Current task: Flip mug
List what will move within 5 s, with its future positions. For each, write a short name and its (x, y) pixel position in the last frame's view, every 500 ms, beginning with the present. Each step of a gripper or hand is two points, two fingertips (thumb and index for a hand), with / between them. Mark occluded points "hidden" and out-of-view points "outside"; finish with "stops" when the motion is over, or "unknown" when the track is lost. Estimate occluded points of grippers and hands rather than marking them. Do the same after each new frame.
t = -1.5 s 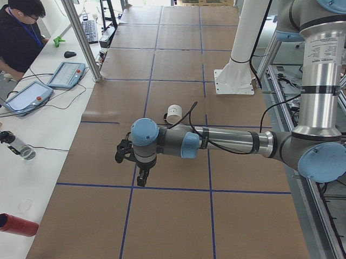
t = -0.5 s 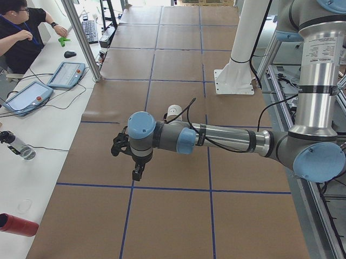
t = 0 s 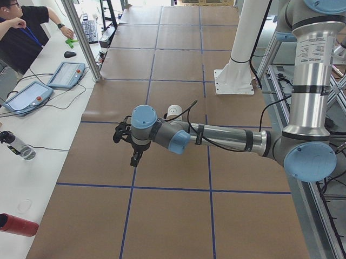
white mug with black handle: (174, 114) (174, 114) (174, 114) (174, 114) (174, 114) (174, 114) (174, 113) (176, 105) (178, 93) (181, 85) (182, 80)
robot gripper: (133, 166)/(136, 162) (148, 150)/(151, 147) (164, 135)/(166, 131) (174, 123)/(176, 120) (174, 119)/(176, 118) (173, 116)/(176, 115) (173, 114)/(177, 113) (175, 107)/(178, 106) (177, 95)/(179, 93) (179, 85)/(181, 83) (181, 78)/(182, 75)
hand on the left: (24, 23)/(25, 28) (36, 29)/(37, 33) (48, 36)/(50, 39) (56, 40)/(58, 43) (54, 39)/(56, 42) (53, 39)/(54, 41) stops
hand on the right: (69, 37)/(72, 38) (62, 42)/(65, 43) (55, 46)/(57, 49) (50, 49)/(52, 52) stops

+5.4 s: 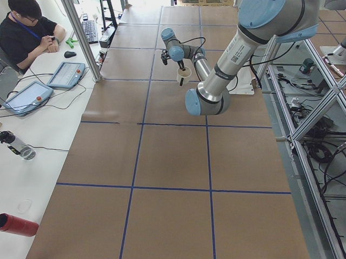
robot gripper: (183, 71)/(183, 68) (183, 72)/(183, 68) (182, 72)/(182, 69) (178, 75)/(178, 72) (172, 79)/(172, 76) (161, 96)/(162, 94) (143, 132)/(147, 133) (138, 163)/(143, 164) (146, 189)/(150, 188) stops

